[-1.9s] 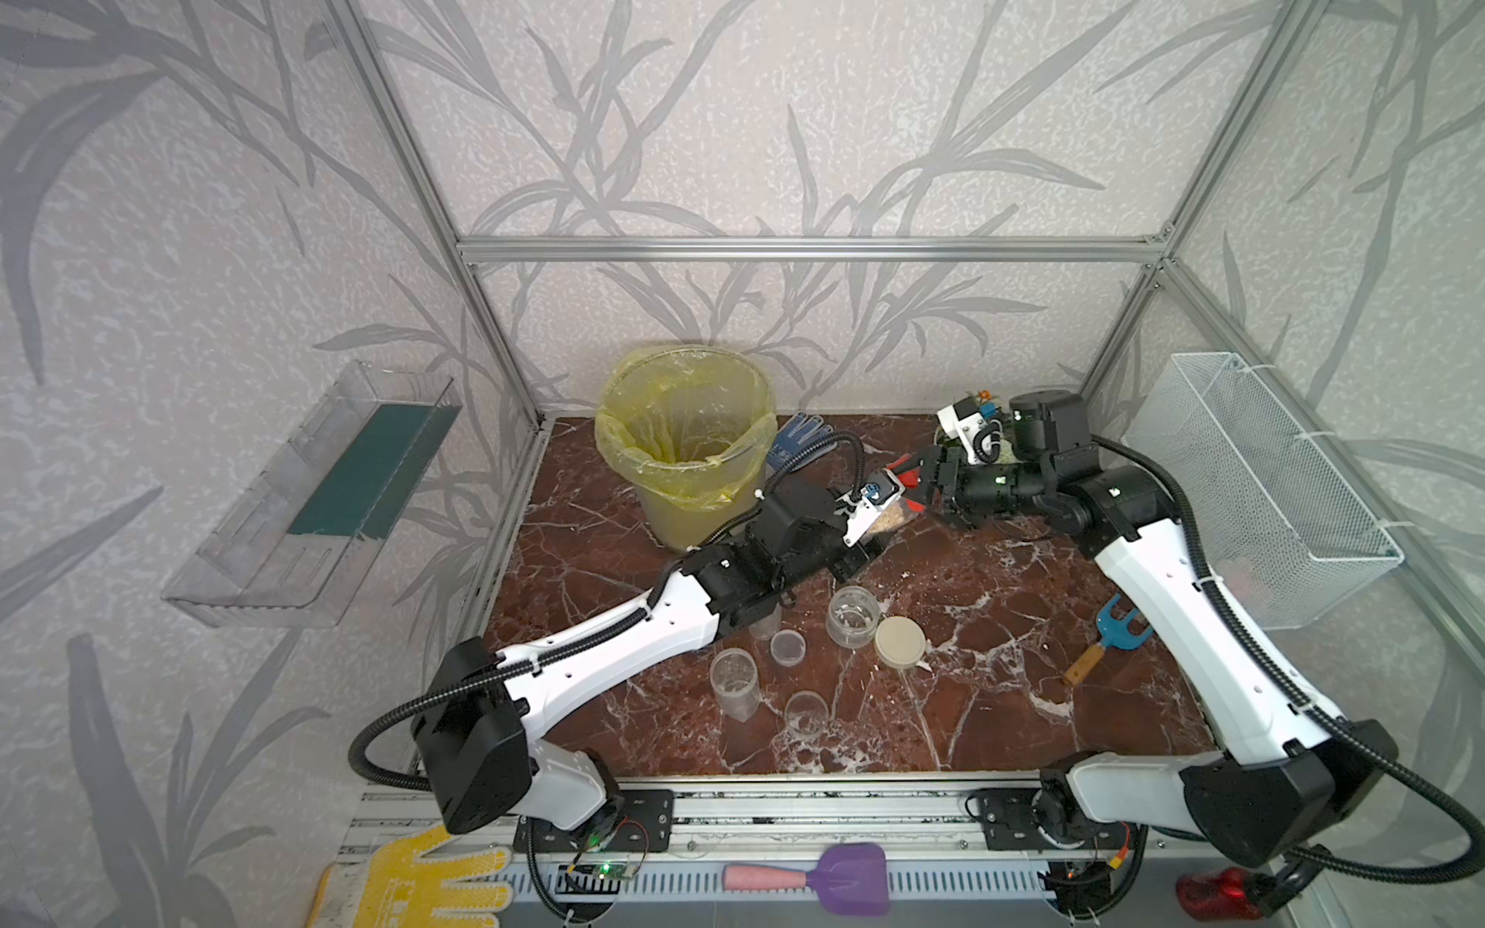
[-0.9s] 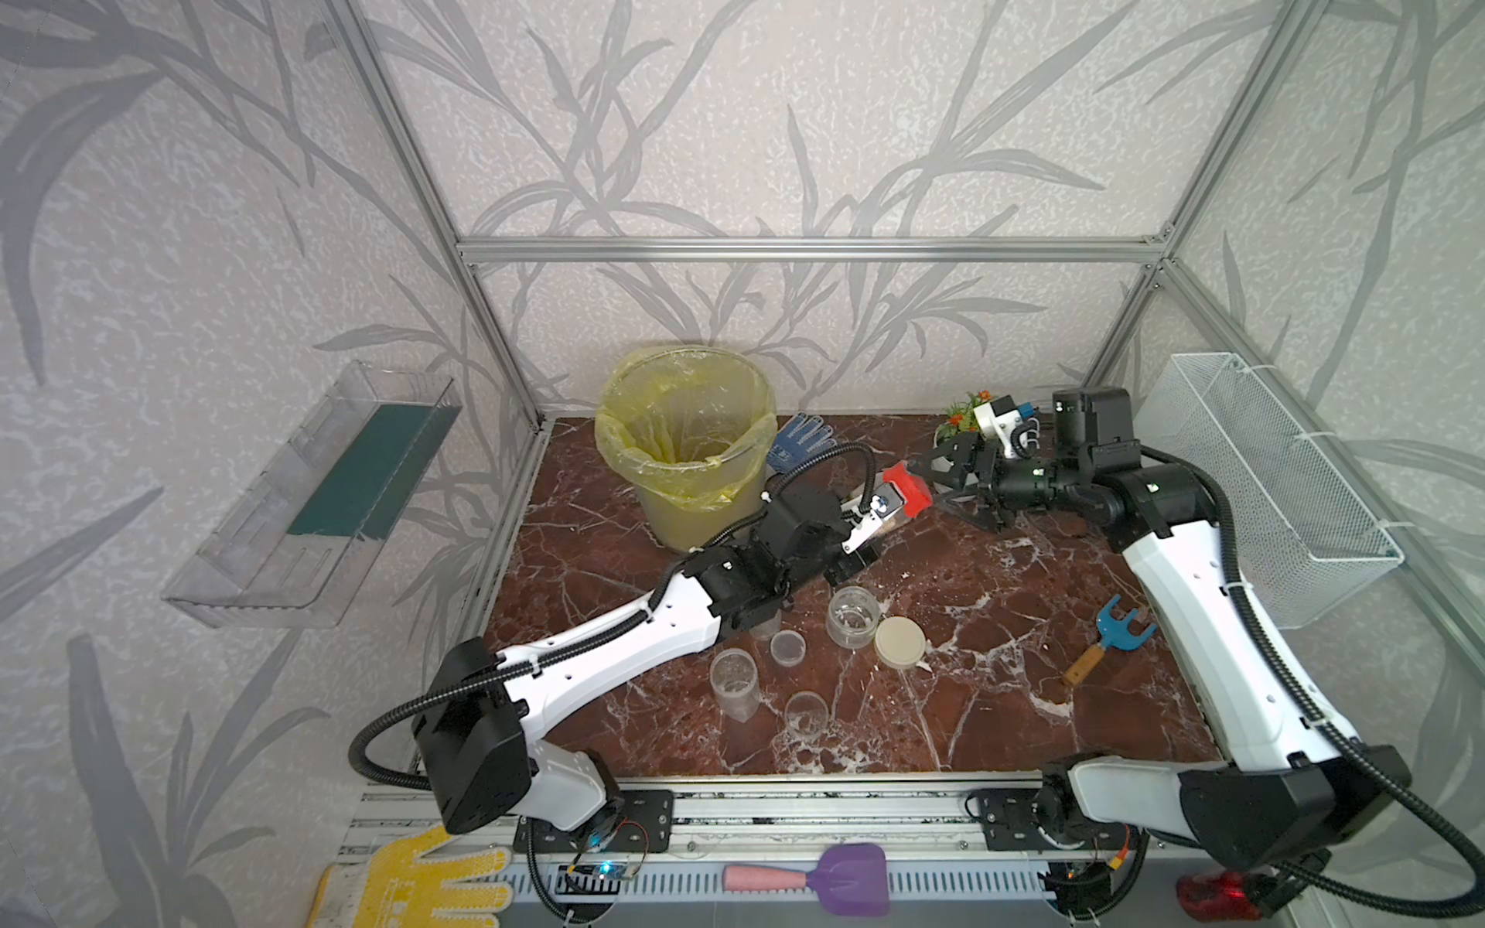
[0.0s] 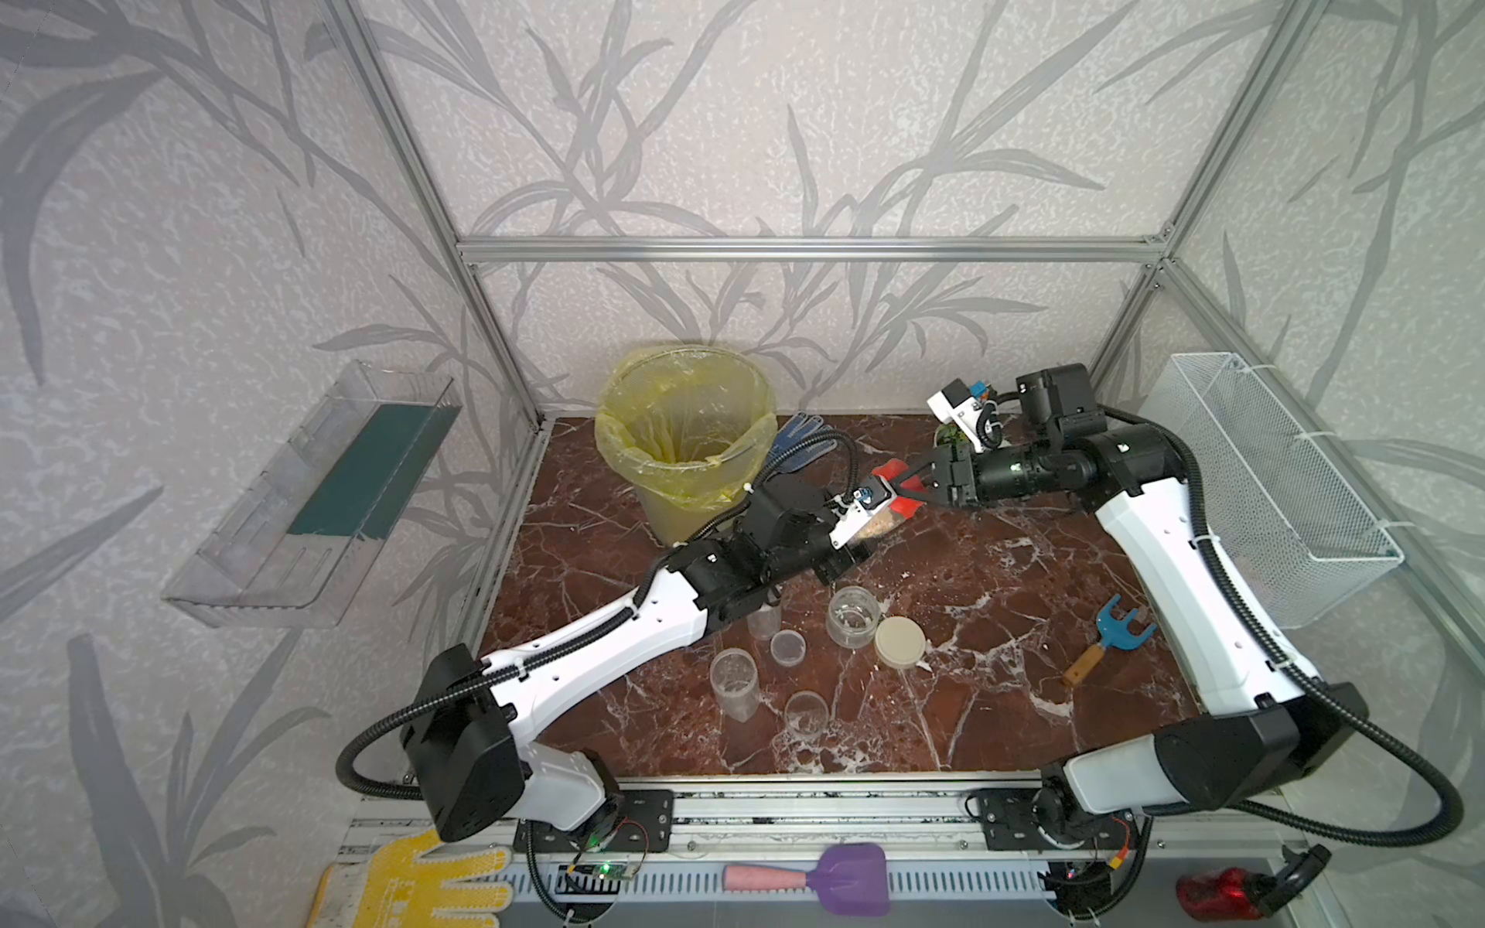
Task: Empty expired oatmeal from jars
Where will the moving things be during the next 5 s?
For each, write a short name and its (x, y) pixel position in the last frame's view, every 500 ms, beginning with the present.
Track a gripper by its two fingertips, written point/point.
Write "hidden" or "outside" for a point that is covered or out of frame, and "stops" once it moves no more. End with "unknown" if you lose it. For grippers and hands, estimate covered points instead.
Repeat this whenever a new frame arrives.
clear oatmeal jar: (882, 508) (891, 534) (890, 541) (889, 548) (881, 541) (861, 524) (861, 526) (862, 528) (865, 533) (884, 545) (891, 551)
red jar lid: (900, 485) (910, 508) (911, 516) (912, 524) (903, 518) (879, 503) (881, 506) (882, 509) (884, 514) (903, 522) (913, 526)
robot's left gripper: (859, 505)/(882, 541) (870, 528)/(892, 565) (872, 532)/(892, 570) (868, 536)/(888, 575) (853, 532)/(873, 569) (840, 525)/(863, 560) (839, 523)/(861, 558) (838, 523)/(860, 559) (841, 530)/(862, 566) (864, 539)/(883, 577) (872, 546)/(890, 585)
robot's right gripper: (896, 489)/(910, 490) (910, 525)/(913, 501) (922, 539)/(915, 501) (922, 545)/(915, 506) (927, 551)/(925, 504) (926, 490)/(945, 479) (881, 478)/(914, 491) (860, 485)/(888, 500) (863, 501)/(887, 504) (894, 531)/(901, 503) (914, 550)/(908, 509)

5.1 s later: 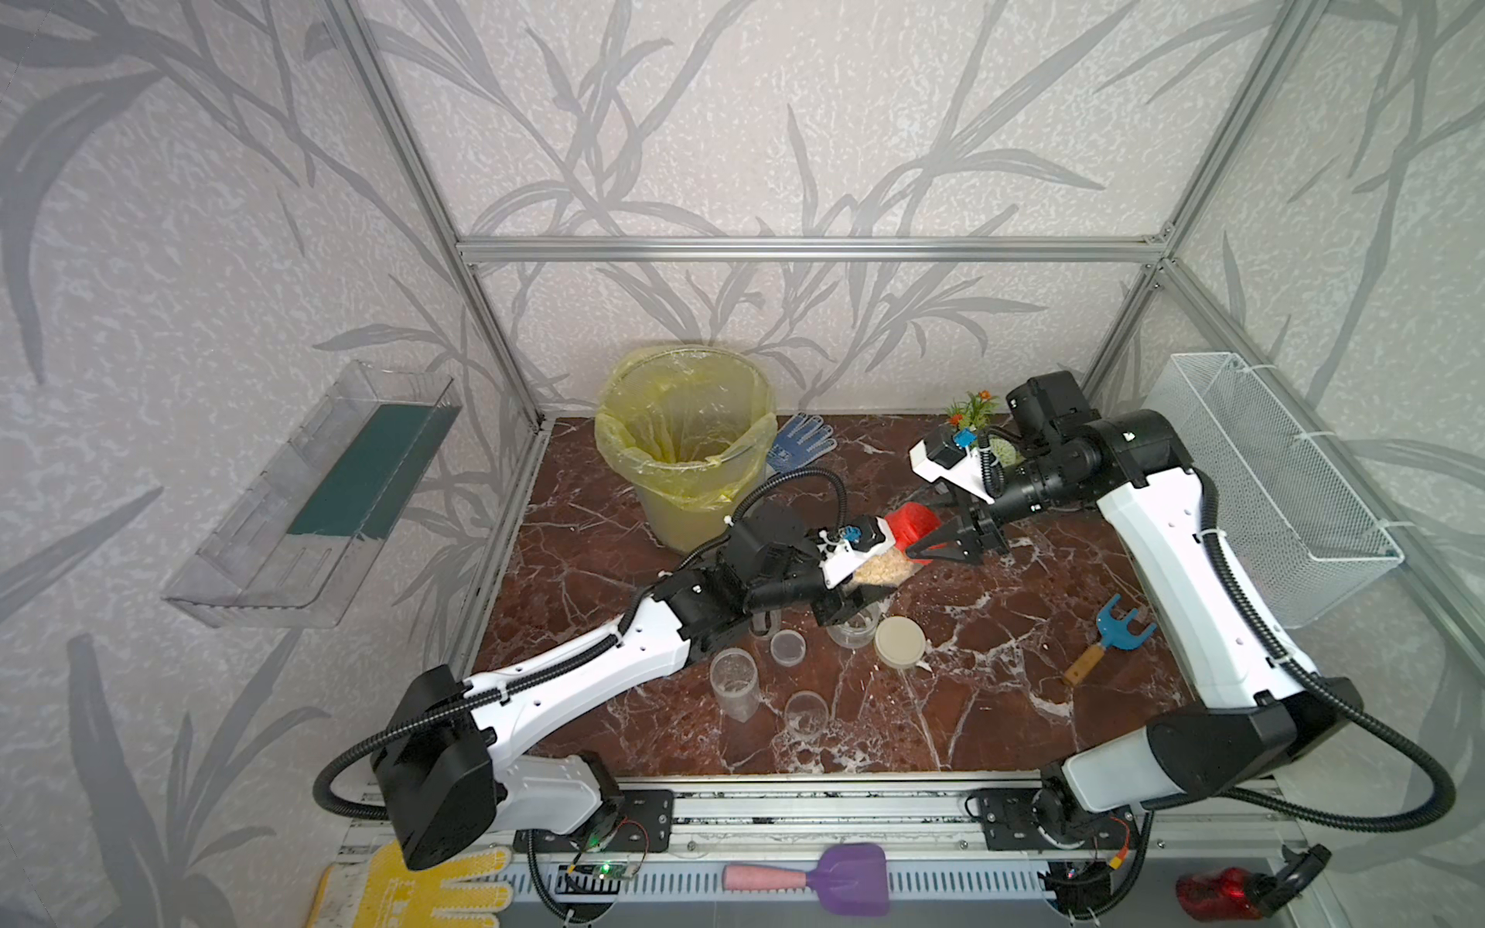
clear oatmeal jar: (891, 552) (891, 554) (882, 558) (871, 550) (855, 534) (850, 531) (849, 531) (847, 533) (847, 535) stops
red jar lid: (914, 527) (917, 529) (909, 534) (896, 526) (878, 507) (873, 507) (872, 510) (869, 512) (868, 514) (868, 517) (879, 524)
robot's left gripper: (871, 546)/(889, 585) (869, 544)/(887, 584) (866, 563)/(881, 603) (844, 543)/(864, 578) (835, 532)/(857, 568) (826, 527)/(849, 564) (823, 527)/(846, 563) (822, 527)/(845, 563) (821, 530)/(844, 567) (822, 534)/(844, 570) (836, 554)/(855, 590)
robot's right gripper: (916, 550)/(909, 509) (924, 553)/(914, 509) (916, 572)/(909, 529) (913, 574)/(912, 521) (926, 545)/(945, 504) (892, 514)/(924, 528) (870, 488)/(906, 510) (861, 487)/(889, 503) (858, 494)/(887, 506) (858, 501)/(885, 508) (868, 543)/(881, 513)

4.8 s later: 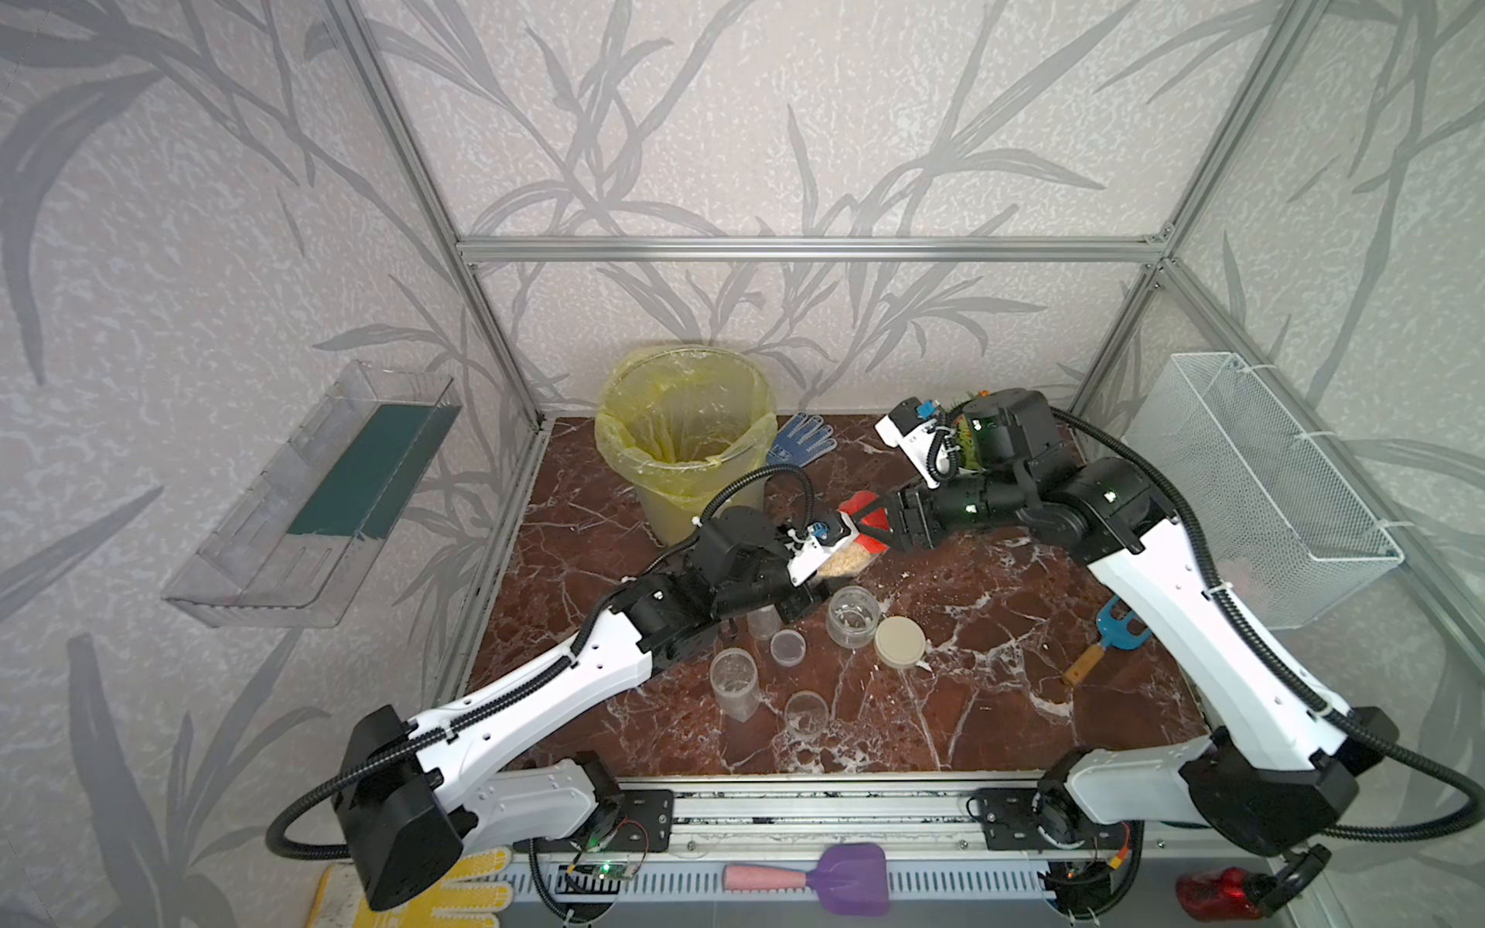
clear oatmeal jar: (851, 543) (853, 547) (847, 546) (810, 531) (756, 531) (738, 538) (736, 538) (730, 534) (723, 523) (715, 494) (715, 442)
red jar lid: (868, 520) (896, 531) (919, 543) (915, 550) (884, 550) stops
robot's left gripper: (829, 542)/(850, 578) (848, 558)/(865, 595) (820, 555)/(841, 586) (789, 541)/(816, 569) (736, 552)/(769, 572) (717, 557)/(752, 575) (713, 559)/(747, 576) (711, 559)/(746, 576) (697, 547)/(734, 563) (688, 522)/(727, 540) (685, 465)/(723, 482)
robot's right gripper: (856, 522)/(879, 505) (894, 559)/(892, 517) (929, 571)/(921, 520) (913, 561)/(916, 520) (867, 547)/(890, 531) (859, 547)/(888, 538) (863, 546)/(894, 538) (862, 539)/(902, 531) (859, 497)/(898, 488) (824, 529)/(854, 517) (804, 482)/(830, 475)

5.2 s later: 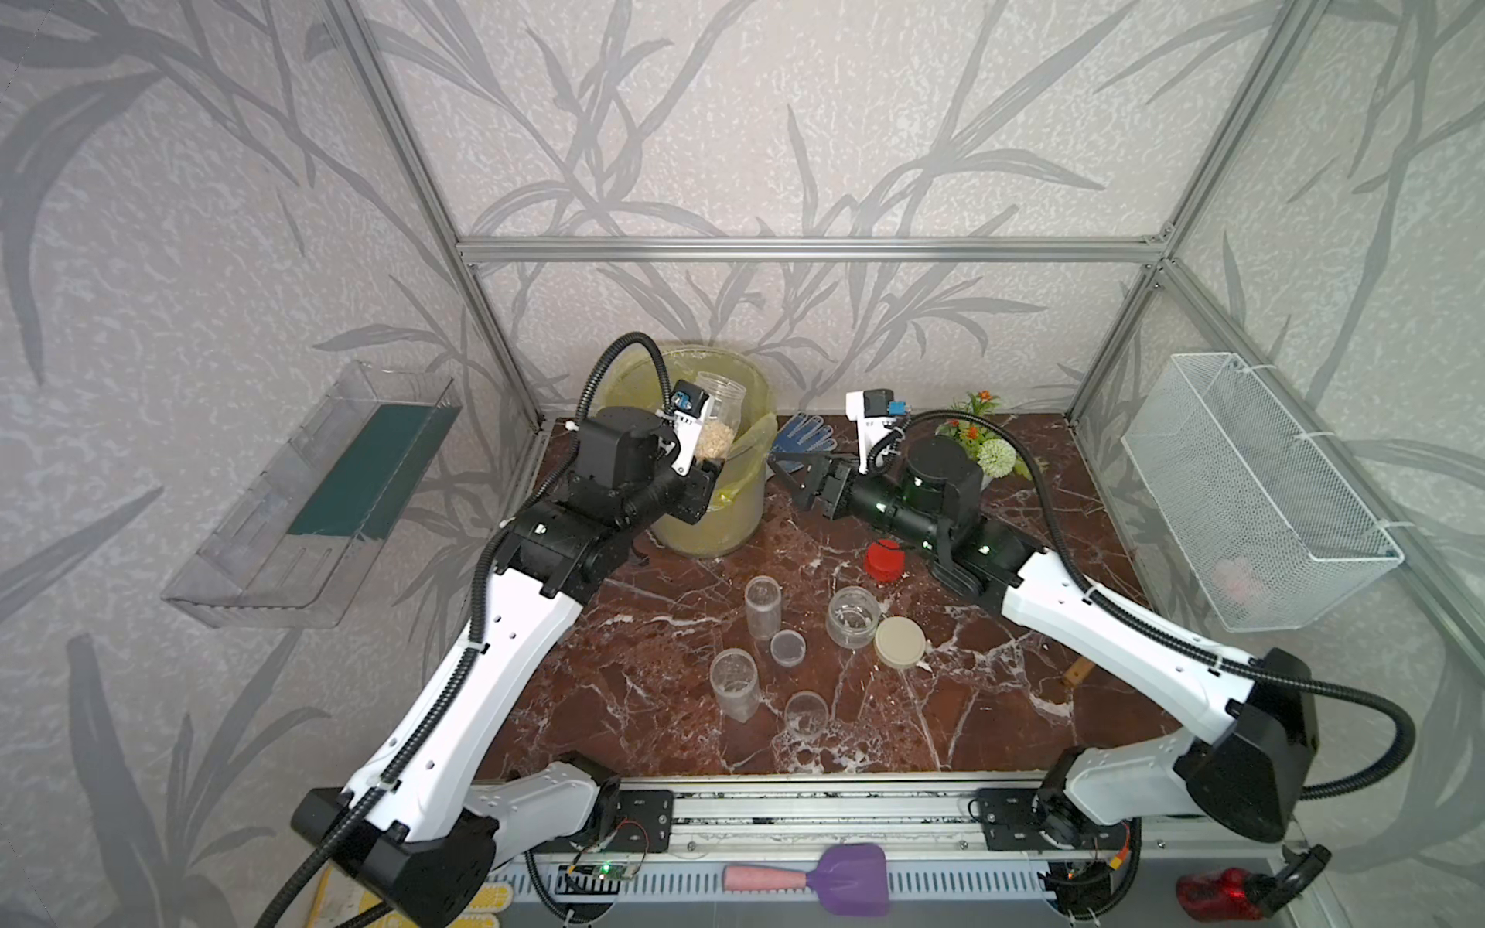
clear oatmeal jar: (717, 418) (722, 401) (714, 397) (706, 394) (698, 390) (696, 395) (693, 399) (687, 398) (680, 395) (679, 390) (682, 382)
robot's left gripper: (685, 447)/(721, 464) (693, 428)/(726, 445) (680, 423)/(712, 440) (671, 417)/(703, 432) (657, 412)/(717, 433) (640, 454)/(695, 429) (665, 452)/(686, 398) (667, 453)/(659, 390) (678, 434)/(653, 374) (679, 415)/(645, 361) (679, 391)/(653, 351)
robot's right gripper: (780, 458)/(807, 455) (721, 409)/(748, 411) (678, 384)/(706, 389) (666, 378)/(693, 382) (658, 366)/(689, 371) (668, 356)/(701, 366) (671, 366)/(703, 382) (669, 356)/(696, 378) (658, 355)/(685, 379) (658, 351)/(682, 376) (667, 339)/(687, 366)

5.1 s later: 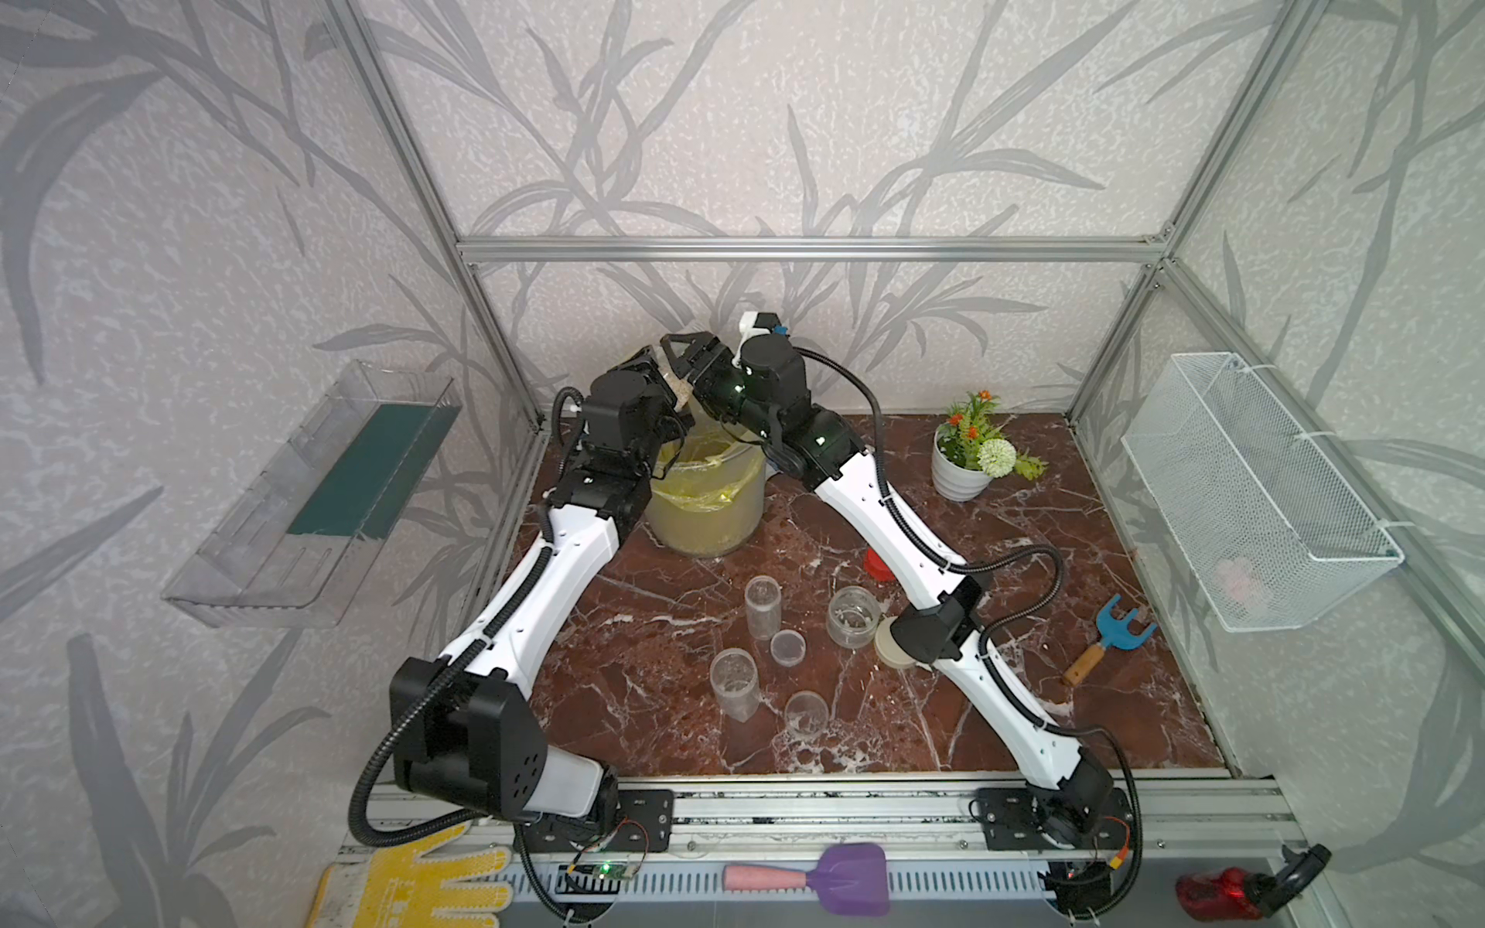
clear oatmeal jar: (682, 380) (685, 385) (685, 388) (682, 390) (669, 406) (684, 418) (703, 411) (708, 404) (703, 399) (731, 419) (849, 465)
robot's left gripper: (679, 390)/(652, 350) (677, 389)/(650, 350) (670, 392)/(649, 351) (661, 405)/(654, 360) (637, 406)/(656, 365) (651, 398)/(689, 374) (671, 379)/(718, 382) (660, 381)/(707, 388) (656, 361)/(707, 345) (680, 412)/(706, 376) (817, 457)/(835, 423)
robot's right gripper: (667, 339)/(686, 366) (669, 339)/(690, 368) (682, 357)/(723, 385) (772, 328)/(823, 350) (862, 380)/(926, 375) (953, 467)/(1019, 461) (955, 517)/(1016, 510) (944, 513)/(1002, 505) (946, 510)/(1001, 510) (929, 531)/(961, 543) (954, 531)/(961, 554)

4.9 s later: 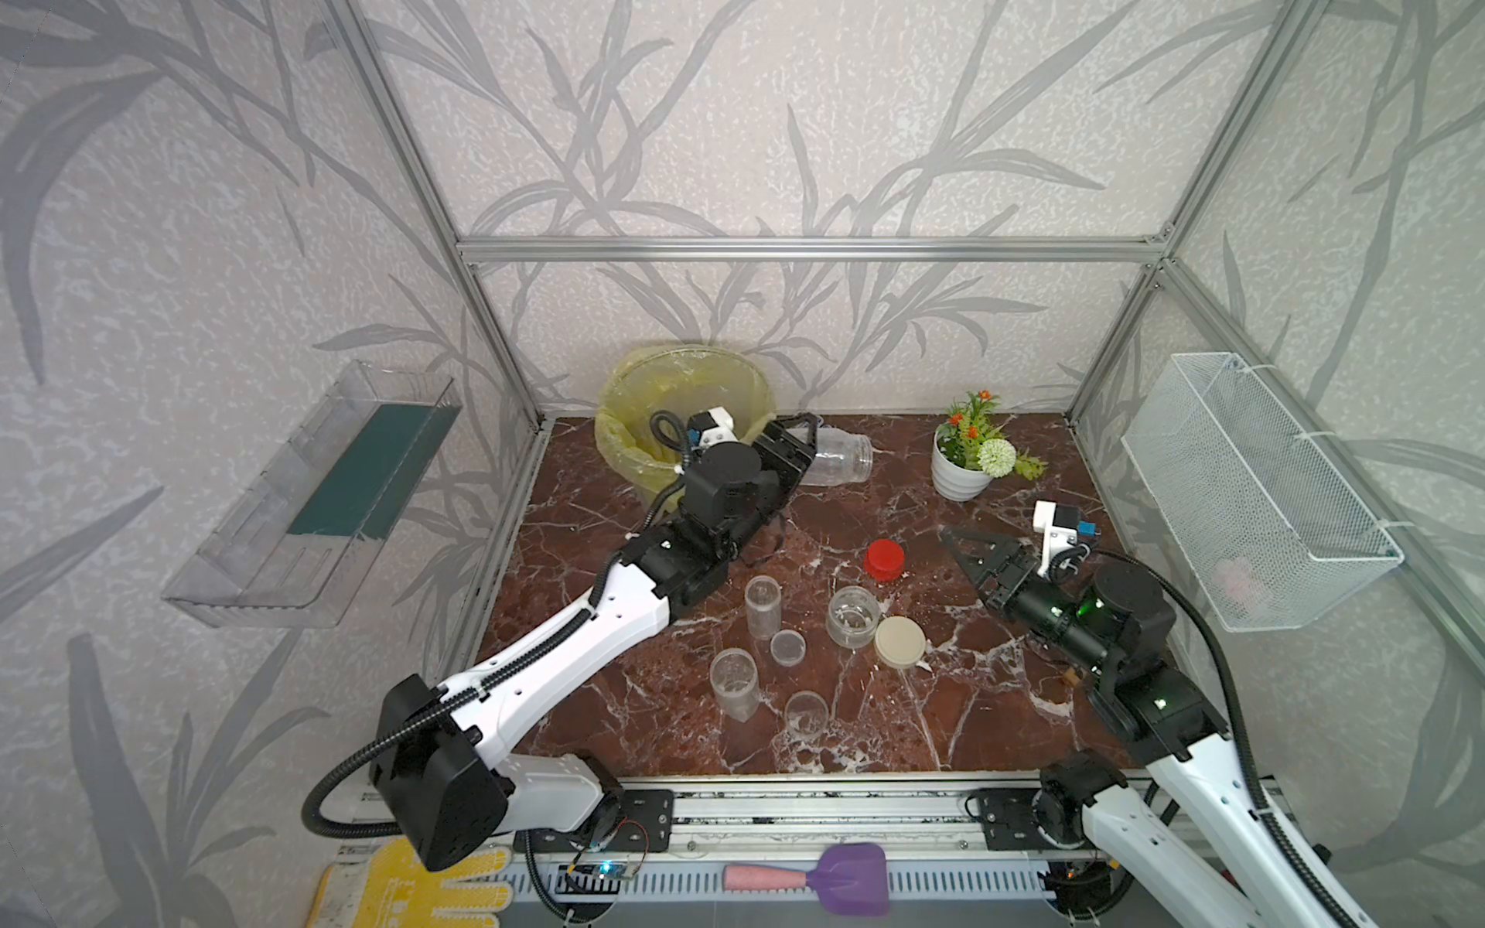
clear oatmeal jar: (833, 457) (914, 499) (921, 501) (917, 515) (917, 511) (911, 496) (875, 494) (854, 503) (842, 508) stops
robot's left gripper: (792, 452)/(810, 417) (874, 492)/(892, 460) (884, 497)/(897, 465) (896, 509)/(907, 476) (897, 510)/(907, 476) (818, 508)/(848, 465) (729, 521)/(788, 496) (681, 555)/(746, 535) (601, 590)/(669, 565) (568, 590)/(635, 557) (534, 575)/(598, 540)
robot's right gripper: (953, 532)/(962, 554) (939, 528)/(939, 551) (935, 507)/(931, 534) (925, 488)/(917, 514) (933, 492)/(927, 510) (922, 462)/(939, 476) (855, 484)/(888, 480) (820, 509)/(852, 499) (819, 512)/(858, 501) (820, 526)/(867, 513) (841, 509)/(894, 495)

